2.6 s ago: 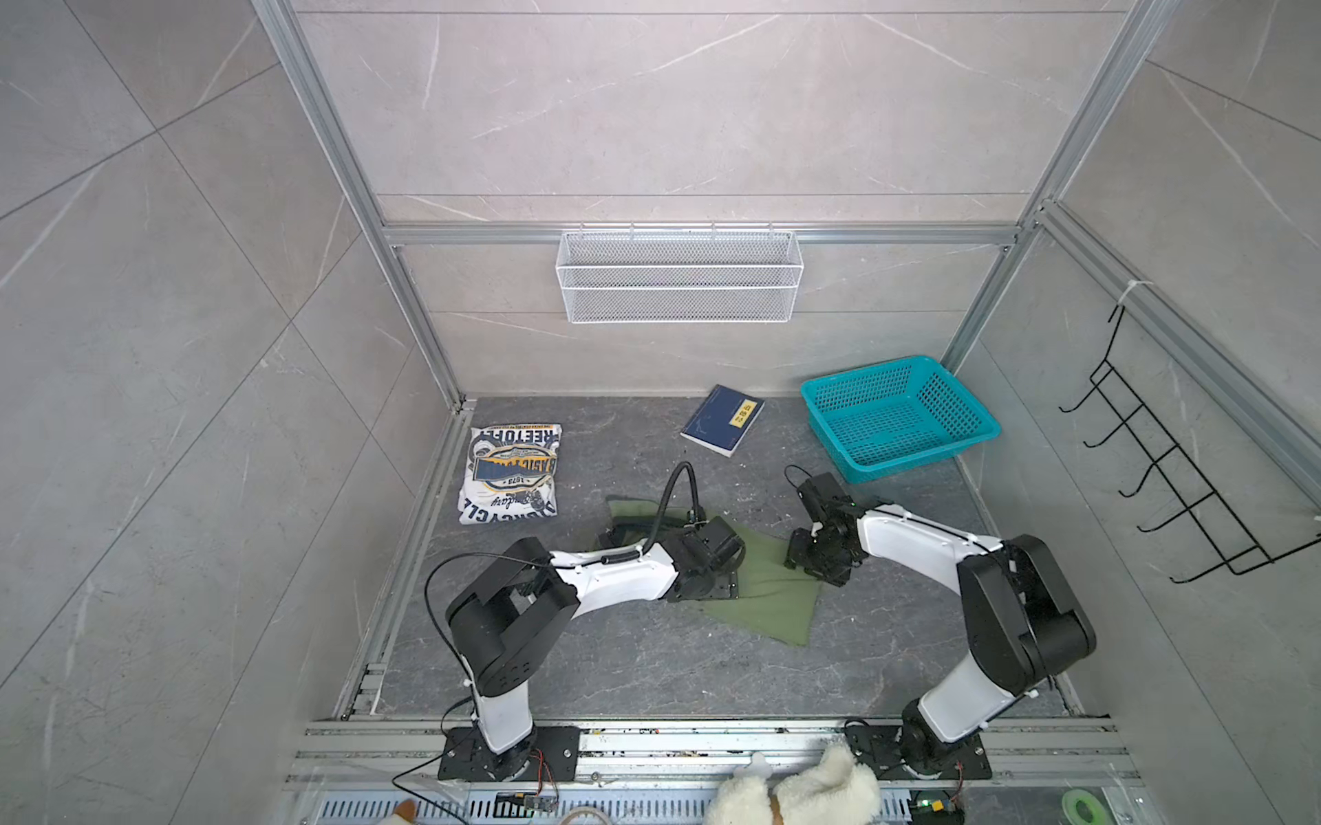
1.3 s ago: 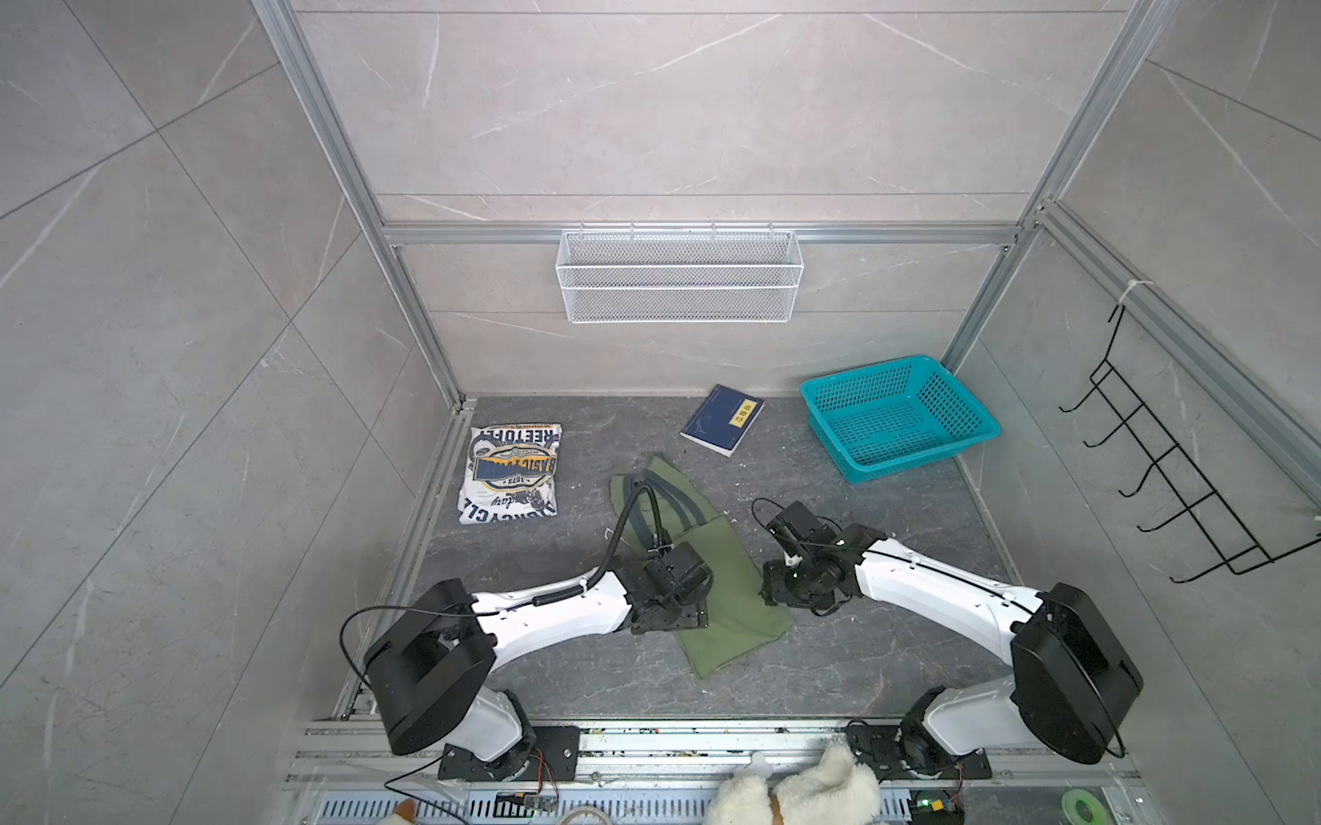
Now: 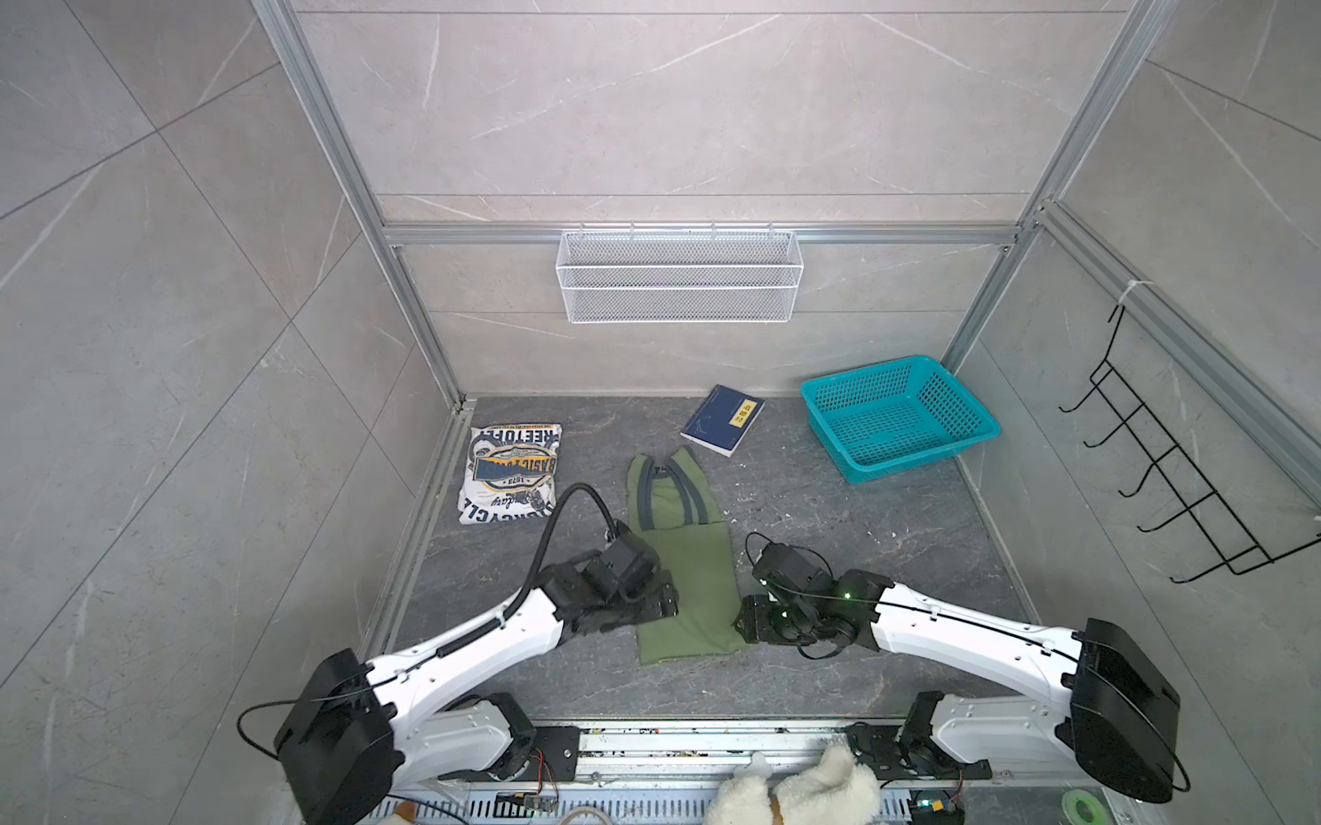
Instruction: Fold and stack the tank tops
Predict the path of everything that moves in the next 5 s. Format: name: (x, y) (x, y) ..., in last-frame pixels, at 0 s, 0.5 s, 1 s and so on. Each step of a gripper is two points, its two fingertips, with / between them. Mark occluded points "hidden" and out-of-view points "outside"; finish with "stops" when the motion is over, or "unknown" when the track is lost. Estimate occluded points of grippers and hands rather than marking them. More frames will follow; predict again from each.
green printed tank top: (683, 561) (683, 561) (683, 561) (682, 546) (681, 530) (679, 515) (676, 503) stops
robot's left gripper: (631, 616)/(674, 601) (630, 681)/(661, 663) (641, 673)/(659, 661) (647, 670)/(650, 668) (651, 634)/(652, 634) (639, 528)/(639, 528) (630, 476)/(630, 476) (631, 461)/(633, 458) (620, 457)/(638, 436) (604, 464)/(630, 443) (617, 484)/(638, 468)
robot's right gripper: (737, 627)/(767, 629) (743, 651)/(768, 657) (736, 646)/(755, 652) (743, 650)/(744, 650) (743, 617)/(744, 617) (730, 518)/(731, 519) (713, 468)/(714, 468) (703, 444)/(703, 444) (684, 432)/(703, 440) (701, 452)/(727, 457) (688, 451)/(710, 453)

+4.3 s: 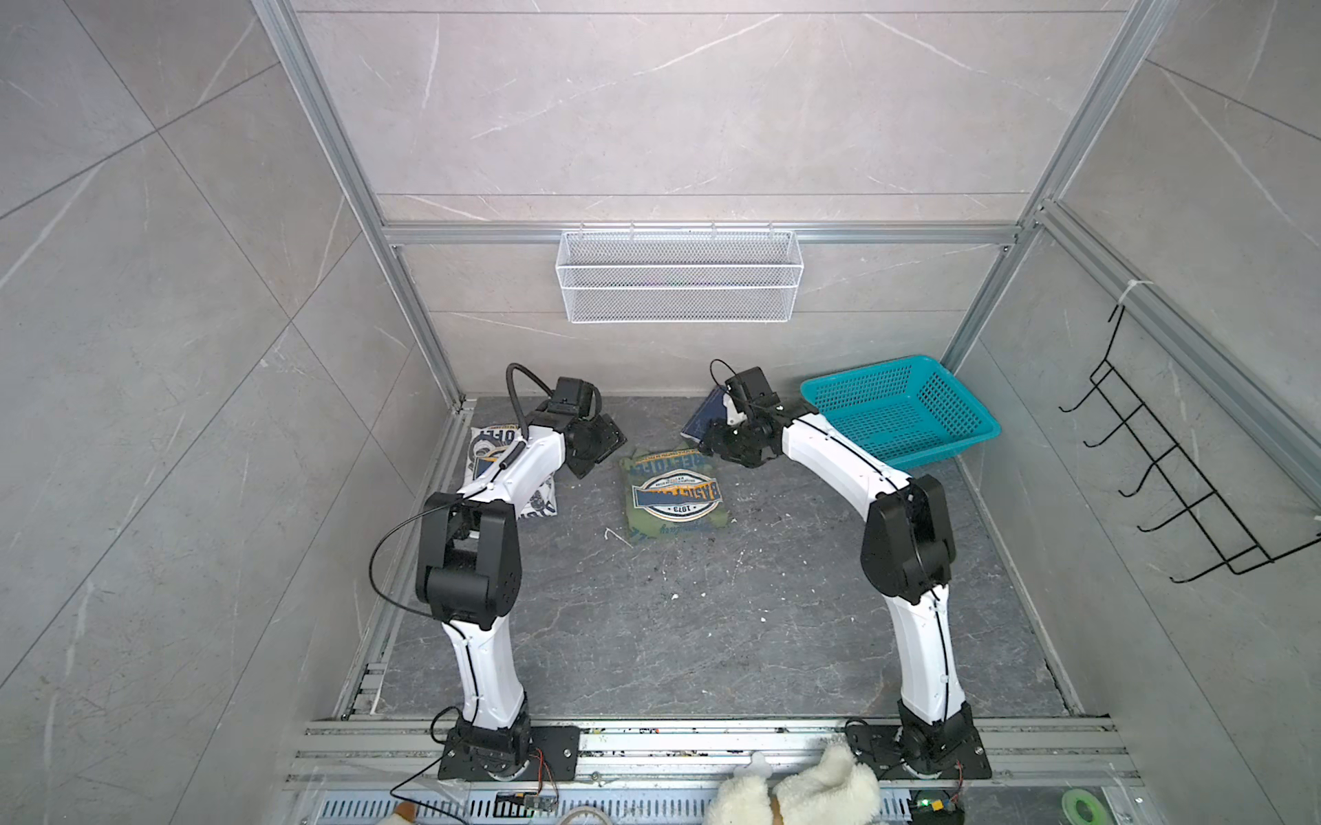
green printed tank top: (675, 493) (675, 493) (675, 492) (672, 485) (671, 469) (671, 471) (671, 472) (671, 472) (665, 474) (634, 460) (581, 435)
robot's left gripper: (600, 466)/(625, 443) (612, 486)/(637, 468) (629, 476)/(636, 471) (633, 457)/(633, 456) (630, 441)/(634, 438) (610, 464)/(638, 443) (614, 492)/(640, 470) (631, 497)/(648, 483) (640, 492)/(642, 490) (605, 452)/(606, 451) (554, 415)/(556, 414)
robot's right gripper: (700, 448)/(725, 455) (690, 450)/(715, 453) (694, 455)/(697, 455) (697, 439)/(698, 439) (694, 425)/(696, 425) (696, 439)/(723, 444) (698, 463)/(725, 470) (693, 472)/(713, 480) (687, 482)/(690, 483) (648, 467)/(650, 468) (585, 449)/(587, 450)

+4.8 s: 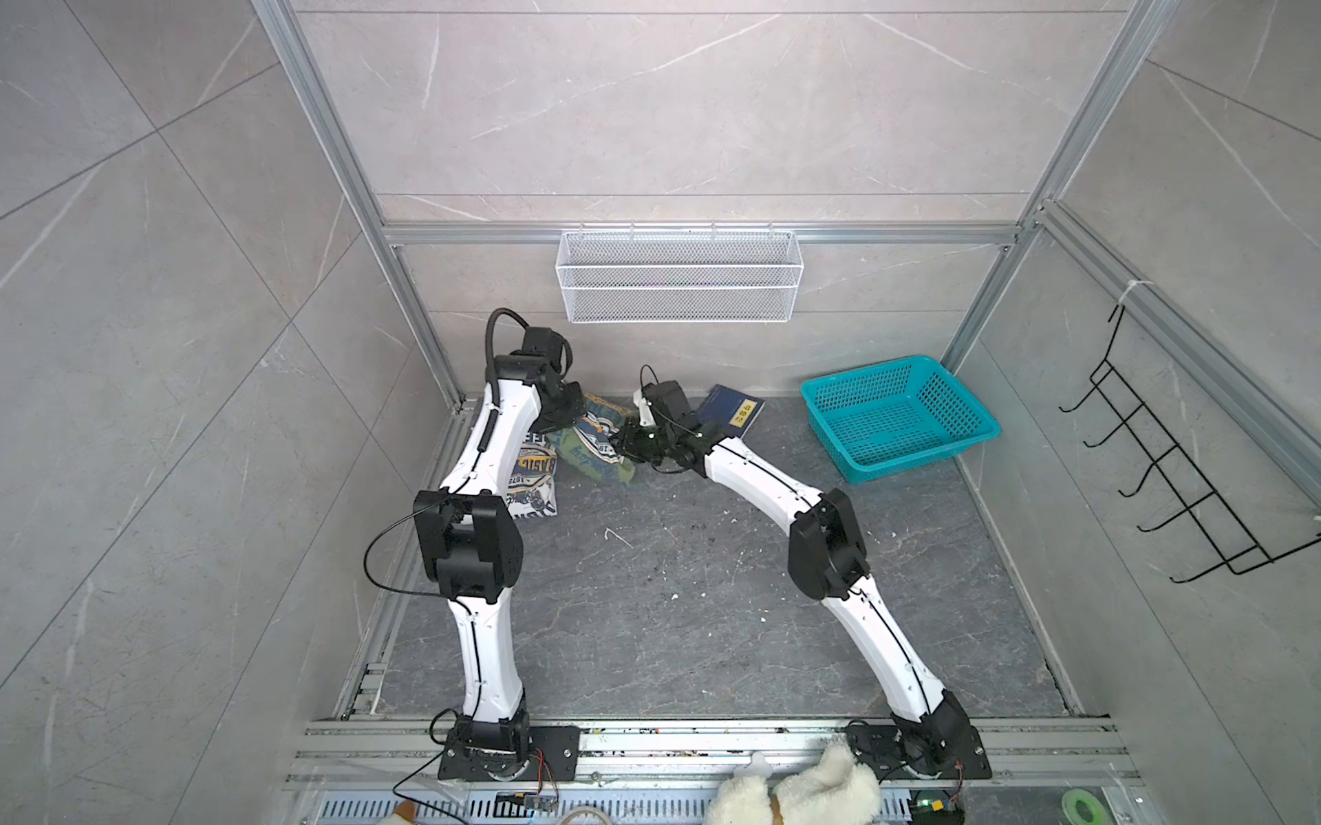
green printed tank top: (594, 439) (553, 427) (518, 448) (501, 479) (494, 492) (493, 491) (490, 491) (489, 491) (507, 464) (520, 447) (520, 451)
white printed tank top: (510, 472) (510, 472) (510, 472) (510, 472) (510, 472) (510, 472) (510, 472) (510, 472) (521, 447) (527, 431) (521, 433)
robot's left gripper: (574, 424)/(575, 423) (532, 413)/(533, 412) (497, 428)/(498, 427) (468, 484)/(475, 478) (448, 471)/(490, 449) (537, 462)/(580, 464) (538, 473)/(564, 477) (542, 473)/(549, 474) (514, 422)/(517, 422) (530, 412)/(535, 412) (525, 433)/(556, 431)
robot's right gripper: (606, 444)/(608, 445) (571, 441)/(573, 443) (536, 458)/(538, 459) (526, 487)/(545, 496) (567, 453)/(592, 462) (652, 480)/(678, 492) (671, 488)/(697, 499) (676, 493)/(702, 504) (678, 496)/(703, 507) (683, 498)/(708, 509) (687, 512)/(712, 523)

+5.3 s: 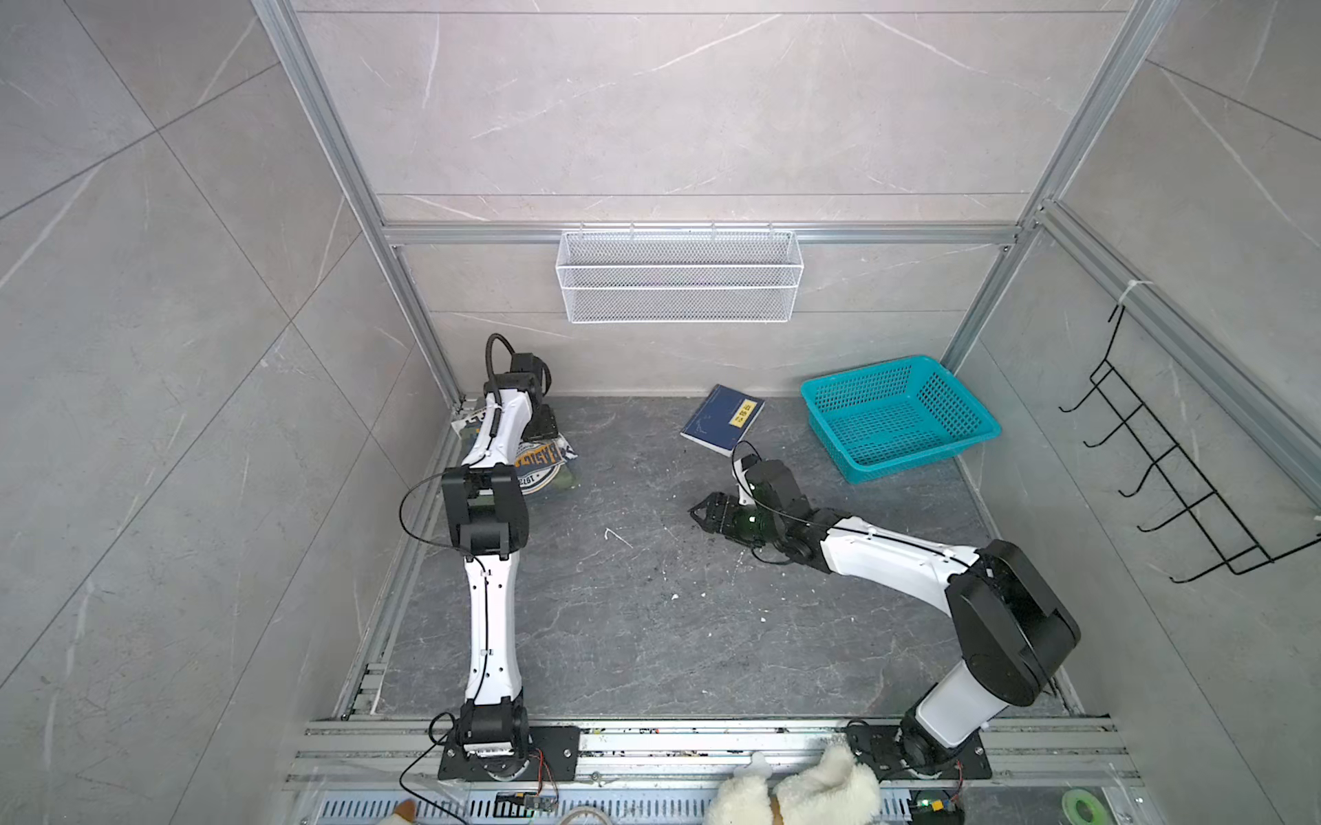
green printed tank top: (518, 456) (538, 496) (586, 542) (586, 538) (586, 538) (589, 532) (593, 517) (597, 503) stops
white printed tank top: (516, 435) (541, 472) (598, 511) stops
robot's left gripper: (516, 444)/(549, 437) (543, 491)/(577, 482) (585, 510)/(629, 496) (531, 522)/(569, 495) (555, 518)/(573, 504) (561, 501)/(562, 501) (552, 472)/(553, 471) (560, 484)/(563, 482) (550, 483)/(574, 463) (523, 495)/(563, 467) (543, 539)/(564, 523)
robot's right gripper: (692, 512)/(718, 523) (697, 515)/(724, 524) (671, 513)/(698, 521) (619, 515)/(644, 521) (618, 516)/(632, 520) (619, 507)/(621, 508) (605, 462)/(608, 462) (617, 469)/(619, 470) (613, 459)/(634, 463) (636, 471)/(668, 473) (633, 513)/(654, 516)

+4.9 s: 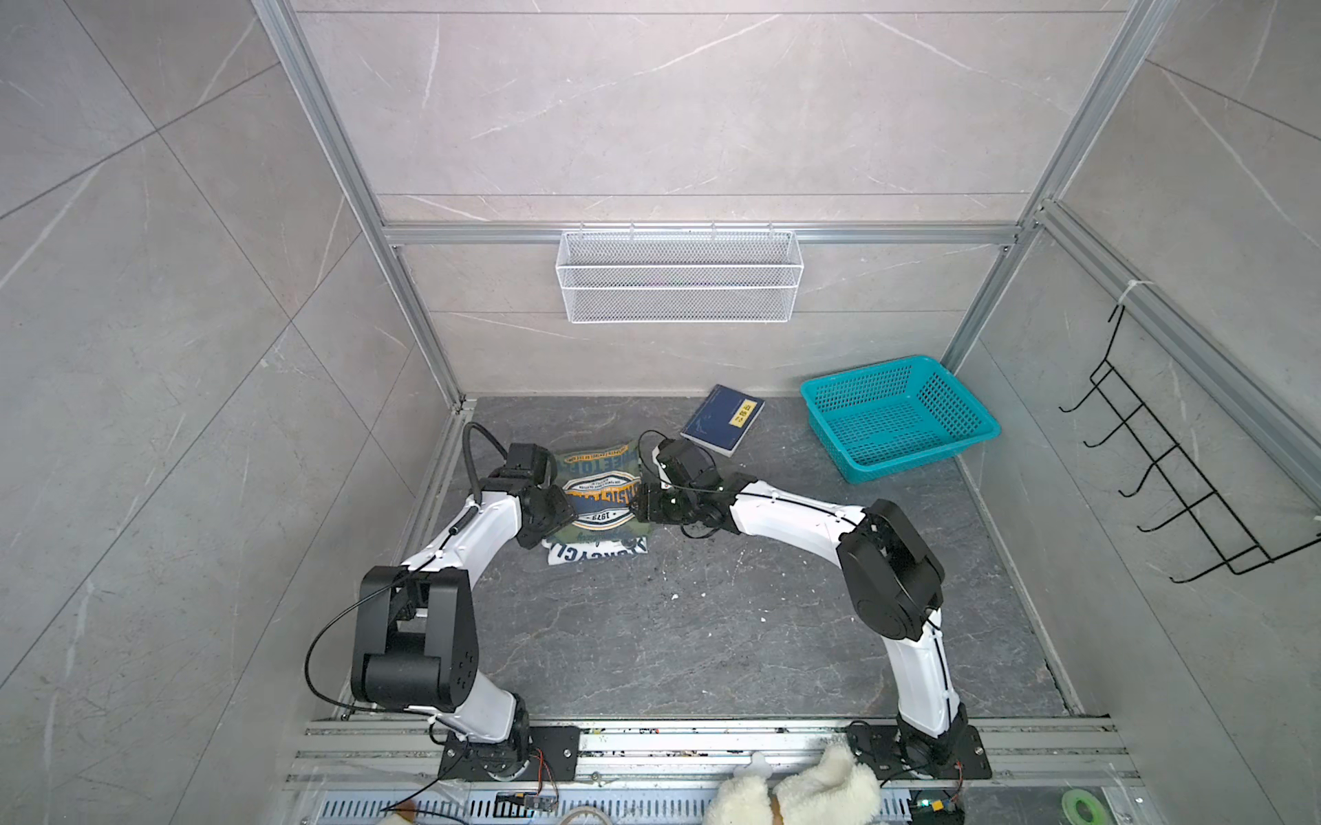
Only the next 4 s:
robot's left gripper: (546, 536)/(569, 519) (518, 541)/(548, 514) (575, 508)/(621, 494) (617, 522)/(665, 520) (474, 555)/(526, 538) (501, 537)/(550, 531) (496, 526)/(545, 518) stops
robot's right gripper: (630, 507)/(654, 508) (613, 528)/(633, 533) (653, 519)/(683, 524) (774, 511)/(815, 512) (828, 514)/(877, 512) (841, 504)/(889, 506) stops

